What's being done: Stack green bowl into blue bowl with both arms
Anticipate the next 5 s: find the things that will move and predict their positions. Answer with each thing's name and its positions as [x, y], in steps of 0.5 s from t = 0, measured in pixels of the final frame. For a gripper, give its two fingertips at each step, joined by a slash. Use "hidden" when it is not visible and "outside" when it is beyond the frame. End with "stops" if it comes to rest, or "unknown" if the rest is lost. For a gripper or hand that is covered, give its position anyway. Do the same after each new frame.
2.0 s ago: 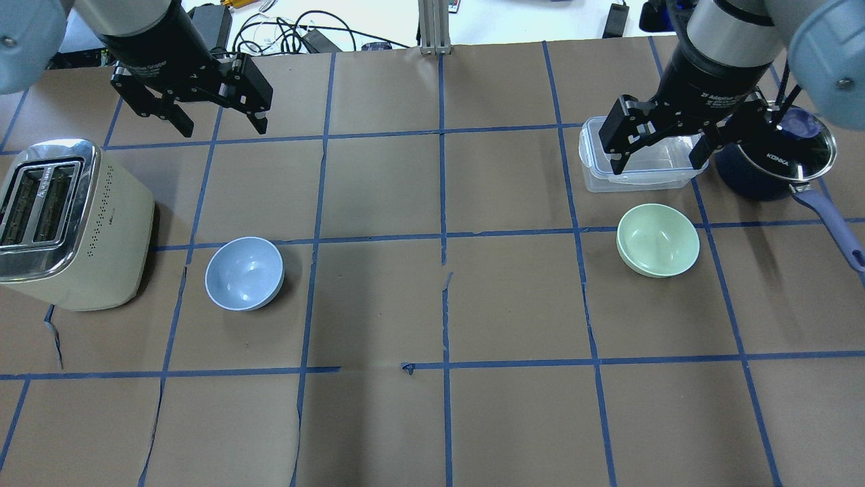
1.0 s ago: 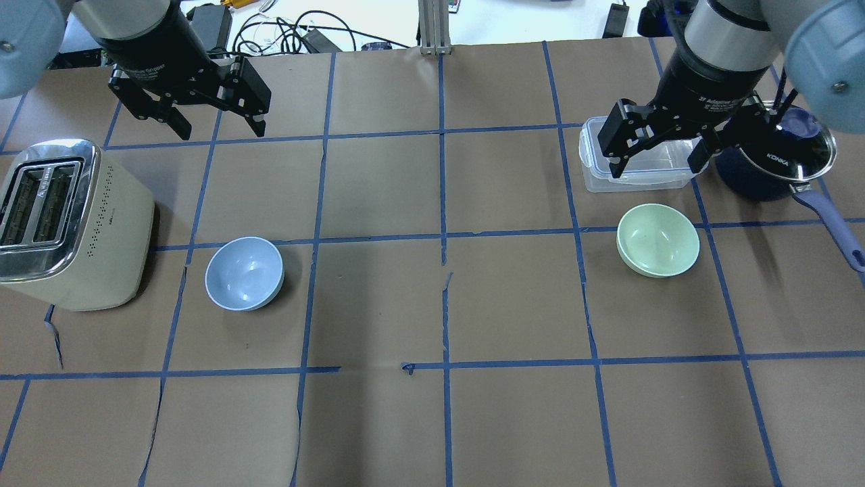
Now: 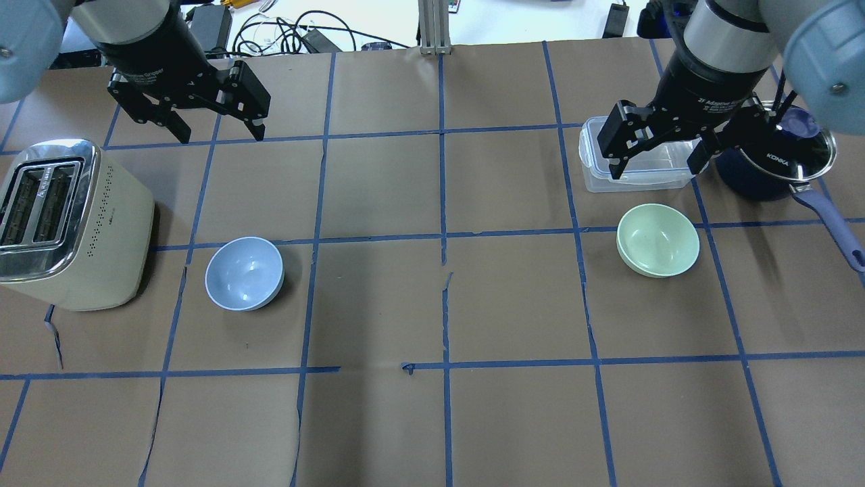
blue bowl: [245, 273] [245, 273] [245, 273] [245, 273] [245, 273] [248, 270] [251, 268] [263, 263] [331, 254] [404, 262] [434, 252]
robot's left gripper: [188, 140]/[257, 138] [188, 142]/[257, 140] [195, 149]/[262, 147] [230, 207]/[287, 206] [258, 252]/[306, 253] [261, 276]/[296, 279] [279, 281]/[283, 281] [301, 263]/[304, 263] [366, 253]/[369, 253] [440, 263]/[443, 263] [471, 258]/[474, 258]
robot's right gripper: [616, 173]/[687, 169] [616, 173]/[687, 169] [615, 172]/[687, 168] [615, 175]/[686, 171] [614, 175]/[685, 171] [616, 176]/[688, 173] [619, 181]/[690, 179] [625, 197]/[689, 199] [609, 223]/[666, 225] [602, 233]/[655, 235] [602, 227]/[653, 229]

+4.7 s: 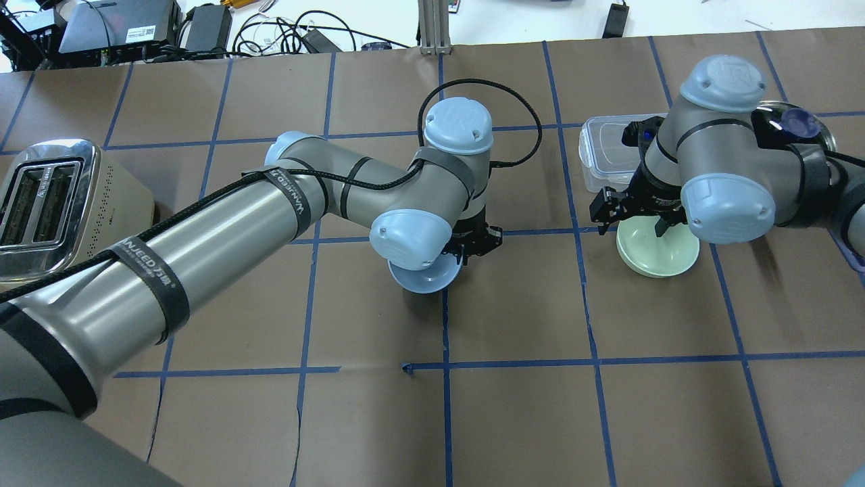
blue bowl: [424, 257] [441, 249] stops
green bowl: [658, 241] [658, 241] [658, 241] [664, 235] [674, 220] [665, 201] [634, 177] [557, 194] [478, 221] [464, 227] [452, 232]
robot's left gripper: [460, 258]/[463, 258] [468, 258]/[477, 258] [442, 220]/[485, 221] [364, 154]/[426, 151] [286, 159]/[354, 154] [240, 168]/[307, 165] [234, 146]/[302, 143] stops
robot's right gripper: [603, 229]/[655, 231] [601, 227]/[652, 229] [598, 228]/[647, 229] [615, 232]/[637, 231] [635, 223]/[637, 223] [638, 205]/[641, 205] [590, 179]/[592, 179] [499, 186]/[502, 186] [437, 219]/[440, 219] [423, 227]/[425, 227] [408, 230]/[411, 230]

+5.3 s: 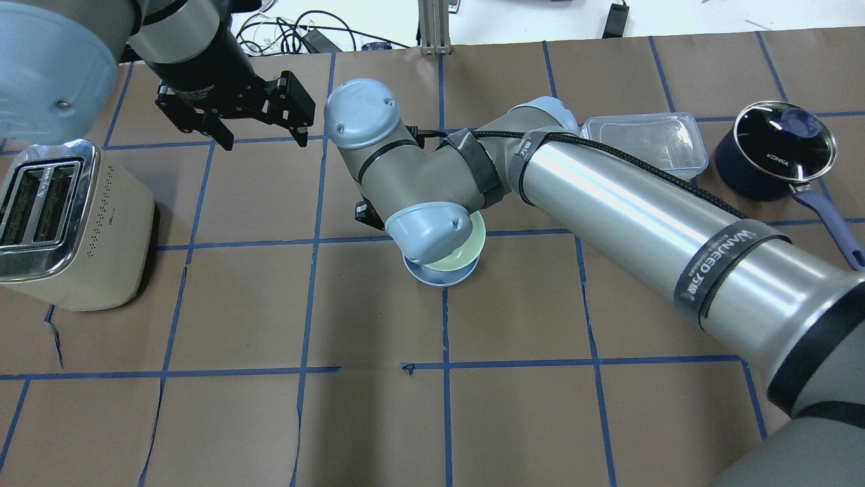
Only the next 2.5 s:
robot's right gripper: [406, 233]/[409, 233] [392, 218]/[423, 218] [446, 170]/[498, 176] [539, 156]/[599, 159] [606, 166]/[674, 167] [624, 173]/[698, 175]

